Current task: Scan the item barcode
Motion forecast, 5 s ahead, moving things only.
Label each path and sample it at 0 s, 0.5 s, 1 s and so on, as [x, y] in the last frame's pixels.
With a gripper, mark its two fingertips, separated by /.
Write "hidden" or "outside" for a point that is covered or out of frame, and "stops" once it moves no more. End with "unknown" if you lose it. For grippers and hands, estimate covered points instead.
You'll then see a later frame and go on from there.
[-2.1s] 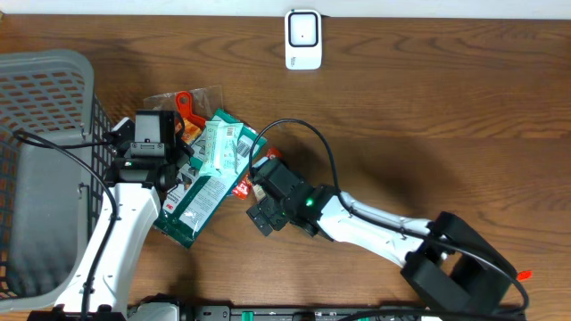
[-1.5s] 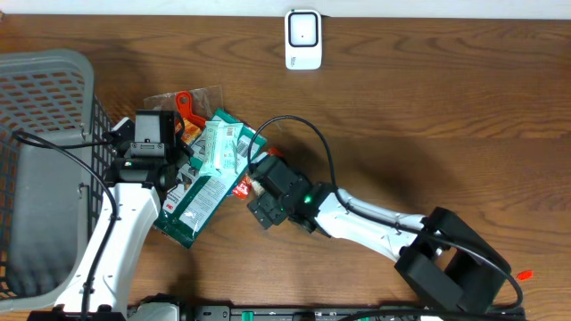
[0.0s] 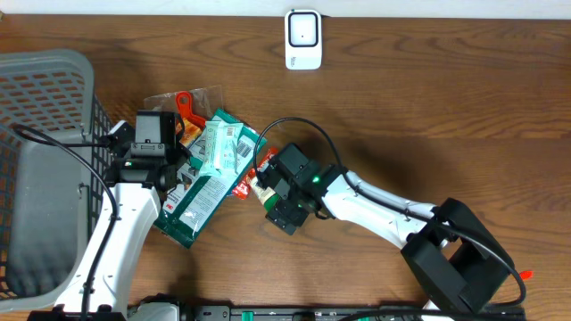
robot's right gripper: [275, 222]/[297, 191] [267, 217]/[289, 184] [263, 214]/[284, 180] [257, 208]/[277, 178] [265, 215]/[287, 183] [271, 204]/[295, 179] [268, 210]/[291, 183] [269, 218]/[291, 187] [270, 218]/[291, 187] [276, 212]/[297, 183] [276, 212]/[292, 187]

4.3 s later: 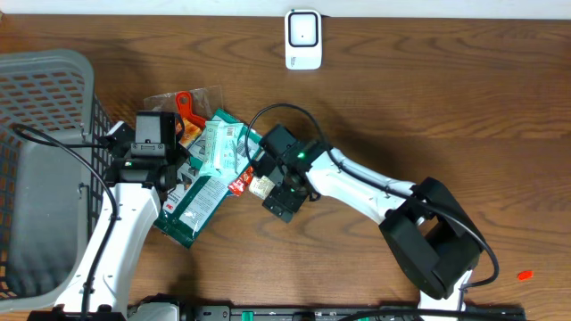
jar with green lid: [267, 190] [267, 190] [266, 191] [265, 190] [265, 190] [265, 191] [265, 191] [266, 187] [268, 183] [272, 155] [283, 123]
robot's right gripper: [275, 213]/[297, 183] [276, 212]/[293, 186] [274, 214]/[291, 187] [273, 212]/[289, 186] [273, 212]/[289, 187] [273, 211]/[287, 188] [274, 210]/[287, 189] [270, 214]/[283, 194] [273, 205]/[288, 188] [270, 181]/[283, 169] [284, 145]/[297, 139]

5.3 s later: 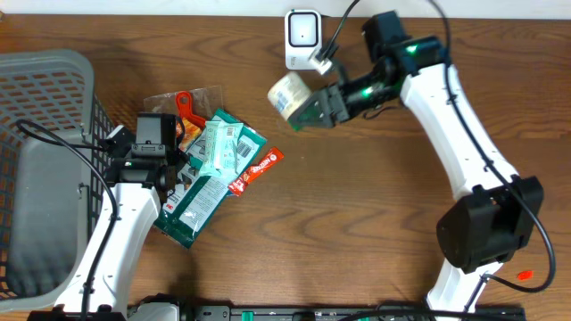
jar with green lid: [292, 100] [316, 72] [323, 75] [335, 85] [335, 88] [335, 89] [335, 88] [341, 81] [369, 65] [385, 42] hidden
robot's right gripper: [293, 119]/[304, 116] [317, 90]/[318, 96] [327, 94]/[324, 101] [340, 111]/[335, 117] [340, 109]/[336, 119] [340, 109]/[336, 120] [339, 110]/[335, 121] [333, 105]/[345, 105] [361, 88]/[389, 82] [376, 65]/[411, 55] [378, 48]/[410, 37]

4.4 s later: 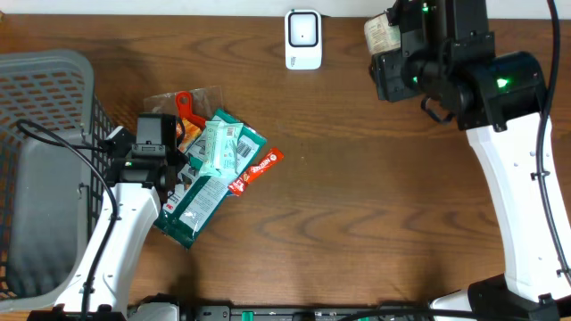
jar with green lid: [385, 42] hidden hidden [378, 11] hidden [384, 11] [360, 21] [354, 31] stops
robot's right gripper: [373, 68]/[407, 58] [379, 50]/[413, 40] [376, 33]/[405, 20] [366, 45]/[391, 29] [382, 21]/[408, 3] [375, 23]/[394, 2] [341, 40]/[353, 18] [337, 40]/[349, 17] [335, 44]/[347, 23] [341, 50]/[361, 31] [328, 68]/[363, 55]

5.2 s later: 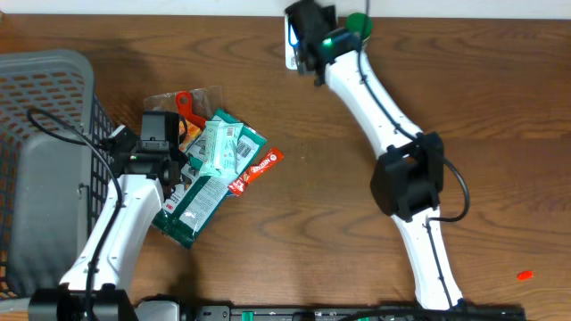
robot's right gripper: [314, 53]/[354, 48] [358, 35]/[395, 48] [340, 13]/[377, 25] [355, 5]/[391, 21] [349, 7]/[388, 9] [333, 36]/[369, 28] [342, 34]/[373, 27] [341, 50]/[370, 40] [338, 42]/[368, 35] [330, 44]/[352, 37] [347, 52]/[367, 39]

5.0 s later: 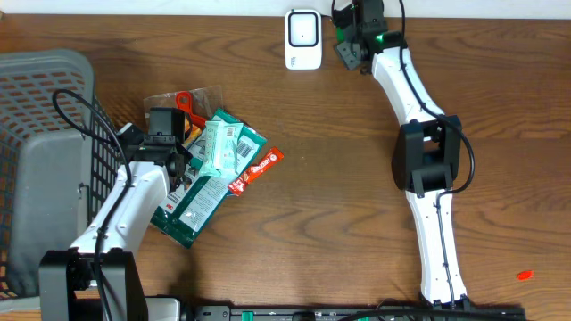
jar with green lid: [349, 33] [358, 35] stops
robot's right gripper: [347, 52]/[367, 39] [357, 63]/[381, 46] [347, 63]/[380, 50] [341, 47]/[376, 42] [341, 45]/[376, 41] [341, 48]/[376, 43] [344, 35]/[380, 30] [348, 30]/[378, 25] [347, 34]/[377, 28] stops

